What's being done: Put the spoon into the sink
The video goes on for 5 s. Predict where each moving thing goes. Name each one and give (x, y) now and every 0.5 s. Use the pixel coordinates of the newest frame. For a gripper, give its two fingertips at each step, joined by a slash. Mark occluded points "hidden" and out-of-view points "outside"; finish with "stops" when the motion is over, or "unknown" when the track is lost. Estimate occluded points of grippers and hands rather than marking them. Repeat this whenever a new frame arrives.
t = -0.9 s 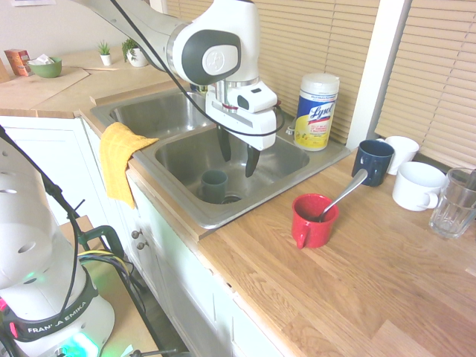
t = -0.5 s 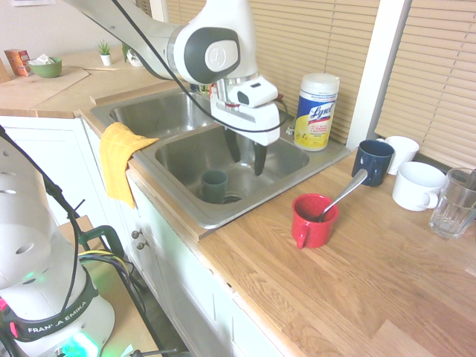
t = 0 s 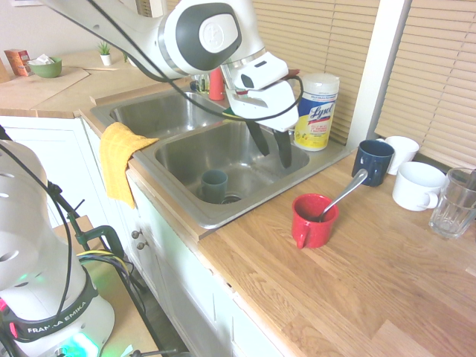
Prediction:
metal spoon: (335, 202) (335, 202) (335, 202) (335, 202) (333, 202) (333, 201) (337, 194) (326, 159) (276, 133) (259, 164) (257, 189)
robot gripper: (266, 155)/(287, 167) (301, 177)/(321, 197) (322, 187)/(344, 210) (334, 193)/(348, 209) (338, 198)/(344, 203) (338, 198)/(343, 203) (344, 188)/(348, 192) (332, 141)/(336, 145) (276, 115)/(279, 117) (258, 151)/(261, 152) (255, 178)/(258, 179)

